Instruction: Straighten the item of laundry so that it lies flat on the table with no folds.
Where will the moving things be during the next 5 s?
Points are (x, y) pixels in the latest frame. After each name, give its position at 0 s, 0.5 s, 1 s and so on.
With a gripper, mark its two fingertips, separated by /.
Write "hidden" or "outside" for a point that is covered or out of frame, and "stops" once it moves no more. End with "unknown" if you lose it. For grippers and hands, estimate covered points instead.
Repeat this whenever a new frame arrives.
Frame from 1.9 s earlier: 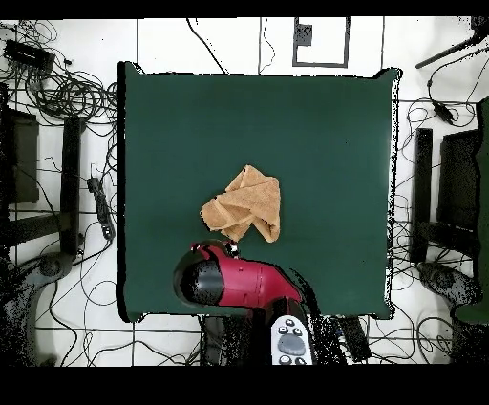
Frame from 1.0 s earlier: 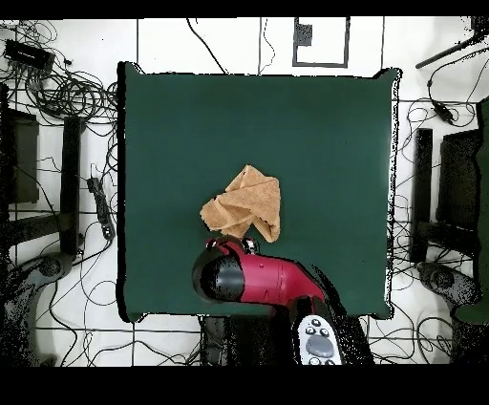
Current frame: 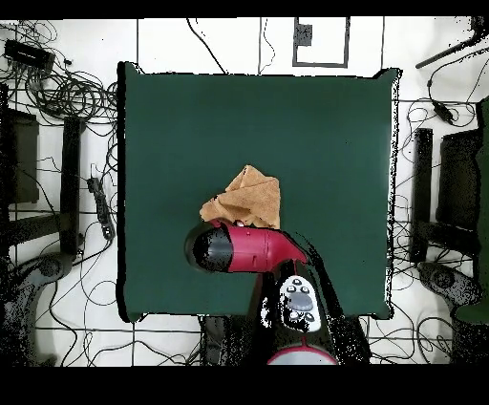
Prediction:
gripper: (221, 228)/(236, 227) (220, 223)/(235, 222) (216, 223)/(230, 221) (211, 218)/(226, 216) (210, 209)/(225, 207) (210, 209)/(226, 207) (209, 215)/(224, 213) (205, 220)/(220, 218) (200, 224)/(215, 221) (198, 225)/(213, 223) (198, 232)/(212, 229)

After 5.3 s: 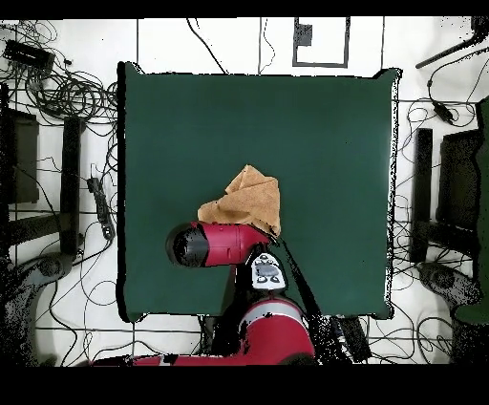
gripper: (198, 233)/(212, 231) (198, 233)/(212, 230) (196, 232)/(210, 229) (195, 231)/(209, 228) (196, 230)/(209, 227) (206, 227)/(206, 227) (206, 227)/(206, 227) (206, 227)/(206, 227) (205, 227)/(205, 227) (200, 225)/(200, 225) (195, 224)/(195, 224)

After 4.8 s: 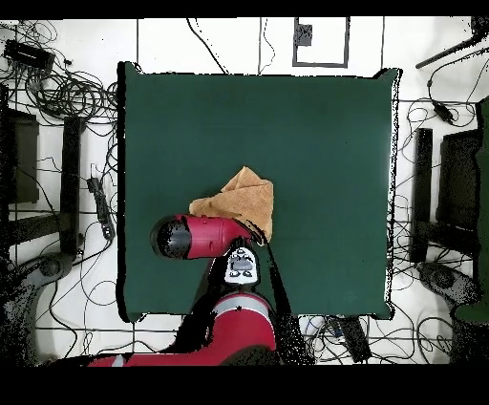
gripper: (196, 224)/(196, 224) (195, 223)/(195, 223) (196, 222)/(196, 222) (205, 220)/(205, 220) (215, 230)/(215, 230) (215, 237)/(215, 237) (215, 235)/(215, 235) (214, 242)/(214, 242) (214, 244)/(214, 244) (214, 243)/(214, 243) (214, 239)/(214, 239)

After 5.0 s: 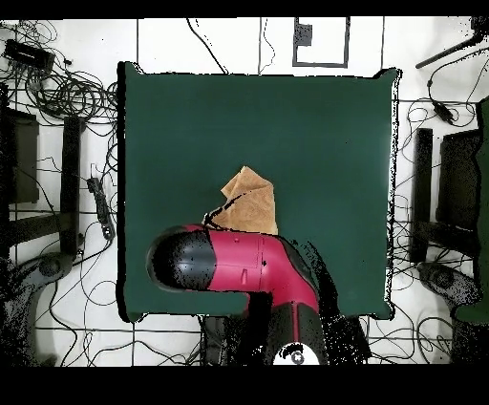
tan towel: (241, 210) (240, 210) (230, 212) (221, 213) (216, 213) (218, 212) (226, 212) (225, 215) (218, 219) (206, 220) (205, 220)
gripper: (214, 239)/(214, 239) (214, 235)/(214, 235) (212, 239)/(212, 239) (206, 243)/(206, 243) (192, 241)/(192, 241) (188, 233)/(188, 233) (188, 226)/(188, 226) (181, 227)/(181, 227) (172, 244)/(172, 244) (155, 250)/(155, 250) (158, 246)/(158, 246)

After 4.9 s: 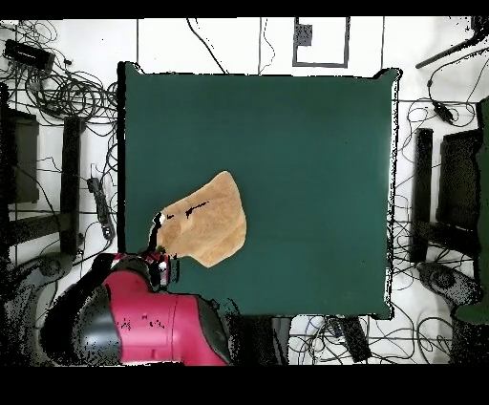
tan towel: (204, 221) (211, 217) (214, 216) (216, 216) (216, 216) (215, 217) (214, 218) stops
gripper: (155, 249)/(155, 249) (167, 231)/(167, 231) (175, 237)/(175, 237) (189, 248)/(189, 248) (198, 255)/(198, 255) (200, 264)/(200, 264) (202, 275)/(202, 275) (203, 281)/(203, 281) (198, 289)/(198, 289) (196, 290)/(202, 290) (192, 287)/(207, 289)

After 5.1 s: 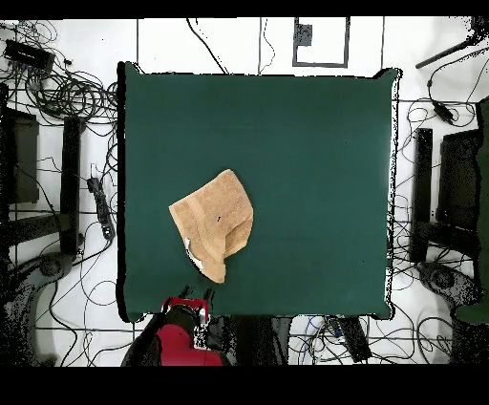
gripper: (192, 287)/(207, 289) (188, 284)/(204, 286) (186, 267)/(202, 271) (188, 226)/(205, 230) (207, 190)/(224, 195) (219, 180)/(236, 185) (218, 179)/(235, 184) (209, 188)/(225, 192) (208, 189)/(224, 193) (213, 176)/(228, 180) (213, 170)/(228, 174)

